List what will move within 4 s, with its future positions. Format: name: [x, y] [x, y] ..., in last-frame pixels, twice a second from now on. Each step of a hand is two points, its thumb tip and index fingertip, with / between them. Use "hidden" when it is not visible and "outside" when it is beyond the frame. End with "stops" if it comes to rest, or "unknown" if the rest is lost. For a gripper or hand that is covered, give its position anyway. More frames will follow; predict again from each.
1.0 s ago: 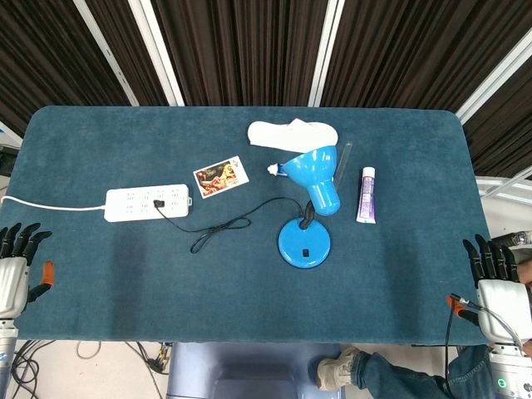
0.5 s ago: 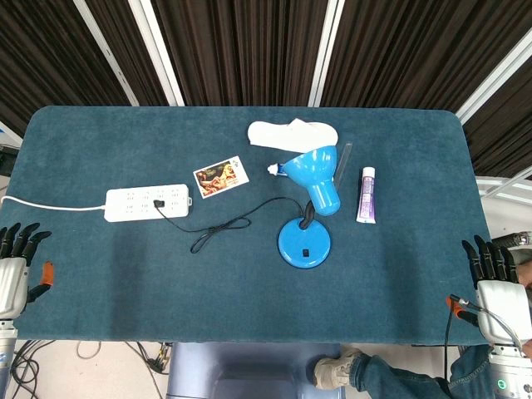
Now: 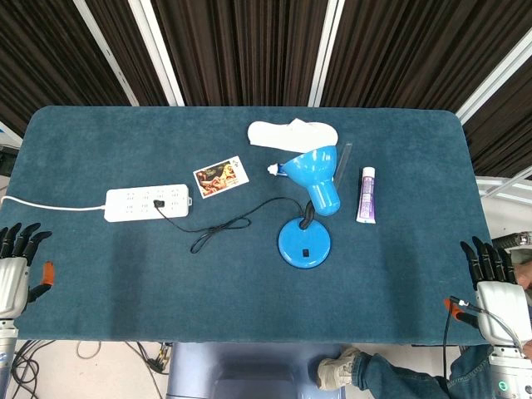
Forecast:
right robot hand: [445, 300]/[461, 242] [411, 305]/[414, 247] [363, 294]/[355, 249] [326, 286]/[316, 249] [315, 284]/[304, 250] [319, 288]/[305, 253] [321, 289]/[305, 254] [342, 285]/[331, 247] [373, 283]/[368, 239]
human hand on the right: [501, 265]/[500, 275] [500, 264]/[500, 275] [499, 264]/[500, 275] [498, 265]/[500, 277] [498, 266]/[501, 278] [499, 268]/[502, 281] [500, 269]/[502, 282] [502, 277]/[504, 291] [505, 287]/[507, 303]

